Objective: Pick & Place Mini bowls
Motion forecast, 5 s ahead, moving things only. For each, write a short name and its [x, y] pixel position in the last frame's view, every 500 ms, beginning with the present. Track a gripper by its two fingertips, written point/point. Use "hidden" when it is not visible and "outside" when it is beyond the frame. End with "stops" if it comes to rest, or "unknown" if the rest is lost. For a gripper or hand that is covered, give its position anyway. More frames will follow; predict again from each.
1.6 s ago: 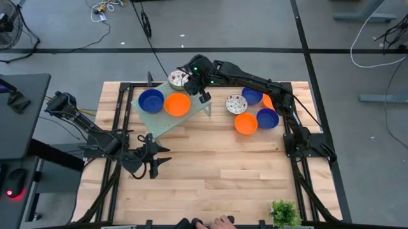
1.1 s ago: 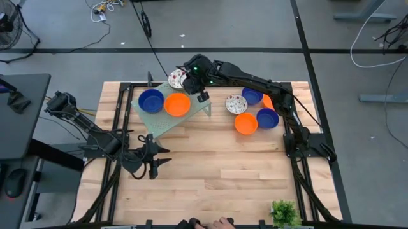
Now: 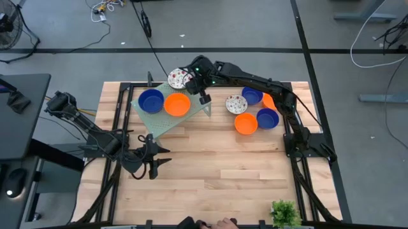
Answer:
orange bowl: [246, 123] [246, 123] [246, 123] [246, 123] [246, 123] [246, 123] [246, 123] [244, 123] [238, 122] [215, 125] [196, 122]
robot's right gripper: [189, 88]/[189, 88] [190, 79]/[190, 78] [190, 83]/[190, 83] [202, 84]/[202, 83] [239, 113]/[239, 112] [242, 132]/[242, 126] [240, 133]/[241, 128] [240, 134]/[240, 131] [240, 134]/[240, 134] [228, 154]/[228, 154] [194, 125]/[194, 125]

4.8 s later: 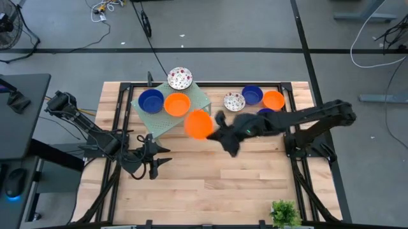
orange bowl: [198, 125] [191, 116] [183, 107] [178, 101] stops
blue bowl: [267, 118] [267, 118] [267, 118] [267, 118] [267, 118] [267, 118] [267, 118] [267, 118] [267, 118] [266, 119] [238, 140]
robot's right gripper: [207, 137]/[207, 137] [184, 112]/[184, 112] [185, 113]/[185, 113] [186, 112]/[185, 111] [185, 111]/[184, 110] [194, 115]/[191, 108] [240, 127]/[240, 123] [256, 129]/[258, 126] [256, 124]/[260, 120] [256, 126]/[257, 124] [244, 147]/[244, 147]

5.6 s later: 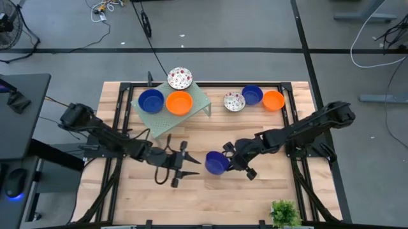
blue bowl: [217, 163] [213, 163] [213, 164] [206, 159] [184, 136] [162, 113] [149, 98] stops
robot's left gripper: [201, 164]/[199, 174] [210, 166]/[206, 176] [207, 165]/[206, 170] [204, 173]/[204, 173] [192, 166]/[192, 166] [159, 120]/[159, 120] [156, 109]/[156, 109] [154, 104]/[155, 105] [154, 103]/[156, 105] [154, 100]/[158, 106] [156, 106]/[157, 106]
robot's right gripper: [227, 171]/[227, 171] [222, 171]/[222, 171] [222, 171]/[222, 171] [220, 170]/[219, 169] [225, 170]/[223, 166] stops

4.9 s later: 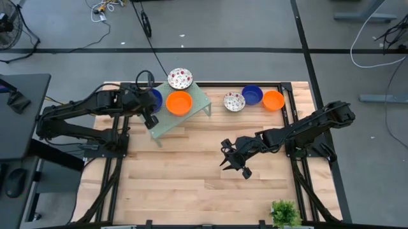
white floral patterned bowl: [235, 102] [235, 102] [235, 102] [235, 102] [235, 102] [235, 102] [235, 102] [235, 101] [235, 101] [228, 96] [196, 77]
robot's left gripper: [156, 106]/[157, 107] [162, 117]/[162, 117] [175, 155]/[175, 155] [174, 159]/[174, 160] stops
robot's right gripper: [223, 170]/[220, 166] [223, 146]/[223, 142] [231, 115]/[232, 112] [230, 116]/[232, 109] [229, 113]/[229, 109] [231, 112]/[231, 108] [231, 112]/[231, 109] [232, 111]/[232, 108] [233, 111]/[233, 110] [229, 111]/[229, 110] [202, 88]/[202, 87]

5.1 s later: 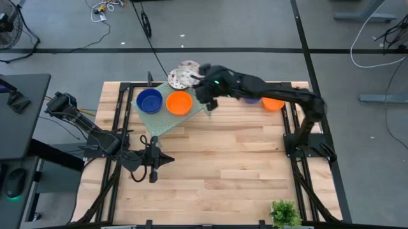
white floral patterned bowl: [189, 73] [180, 74] stops
robot's right gripper: [195, 86]/[195, 86] [185, 86]/[185, 86] [186, 87]/[185, 86] [186, 87]/[185, 85] [184, 88]/[182, 82] [191, 89]/[191, 88] [190, 84]/[190, 83] [217, 95]/[217, 95] [255, 94]/[255, 93] [261, 102]/[266, 98] [261, 100]/[265, 96]

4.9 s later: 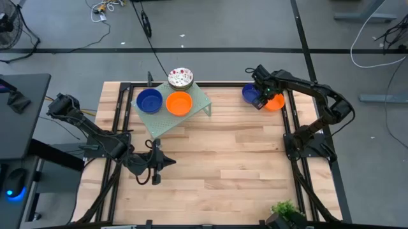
orange bowl: [273, 101] [273, 101] [273, 101] [273, 101] [270, 105] [267, 108] [263, 112] [257, 117] stops
robot's right gripper: [262, 101]/[265, 97] [245, 103]/[249, 99] [252, 115]/[254, 113] [259, 107]/[265, 102] [262, 110]/[267, 106] [258, 115]/[261, 112] [253, 123]/[255, 120] [244, 124]/[245, 121] [243, 125]/[246, 120] [247, 125]/[250, 120] [247, 125]/[247, 124]

